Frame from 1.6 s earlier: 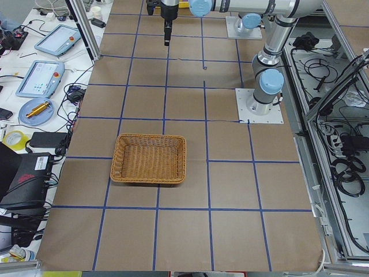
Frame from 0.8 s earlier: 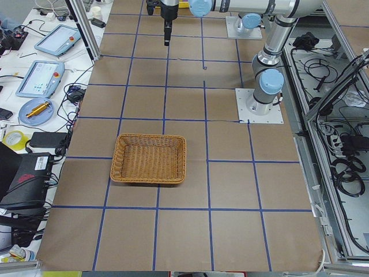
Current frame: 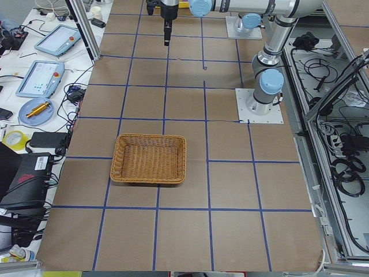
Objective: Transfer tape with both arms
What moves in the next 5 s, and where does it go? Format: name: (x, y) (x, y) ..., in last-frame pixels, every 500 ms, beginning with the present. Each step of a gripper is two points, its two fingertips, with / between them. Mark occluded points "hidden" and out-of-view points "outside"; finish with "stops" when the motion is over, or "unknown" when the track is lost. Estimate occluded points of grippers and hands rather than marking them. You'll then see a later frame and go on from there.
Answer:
robot's right gripper: outside outside outside outside outside outside (169, 0)/outside (169, 2)/outside outside outside outside

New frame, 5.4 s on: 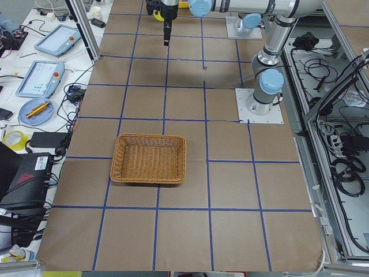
yellow tape roll: (161, 14) (165, 30) (169, 47) (171, 52) (174, 54) stops
robot's left gripper: (166, 46)/(167, 35) (166, 46)/(166, 35) (166, 46)/(166, 35) (166, 46)/(166, 35) (166, 46)/(166, 35) (166, 46)/(166, 36) (166, 48)/(167, 37) (167, 47)/(169, 36) (173, 55)/(175, 45) (176, 57)/(177, 46) (173, 60)/(174, 49)
robot's right gripper: (157, 16)/(159, 15) (157, 38)/(159, 37) (162, 51)/(164, 50) (167, 56)/(170, 55) (169, 57)/(172, 56) (166, 55)/(174, 52) (157, 30)/(168, 26) (163, 7)/(170, 2) outside outside outside

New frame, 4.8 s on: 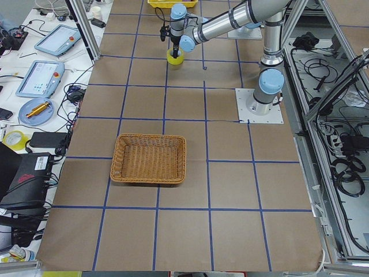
yellow tape roll: (175, 56) (175, 55) (174, 54) (170, 50) (162, 42) (161, 60) (162, 97) (161, 135) (154, 152) (151, 161) (150, 161)
robot's left gripper: (175, 59)/(176, 48) (172, 63)/(172, 52) (173, 63)/(174, 56) (170, 58)/(171, 56) (160, 50)/(161, 47) (156, 63)/(158, 60) (160, 107)/(162, 103) (156, 150)/(157, 146) (149, 169)/(150, 164) (146, 170)/(148, 160) (144, 126)/(146, 109)

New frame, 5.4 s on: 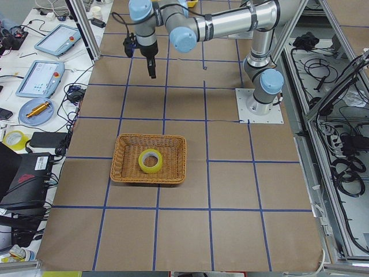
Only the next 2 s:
robot's left gripper: (154, 81)/(153, 67) (170, 51)/(169, 39) (178, 45)/(177, 34) (177, 44)/(176, 32) (174, 43)/(174, 31)

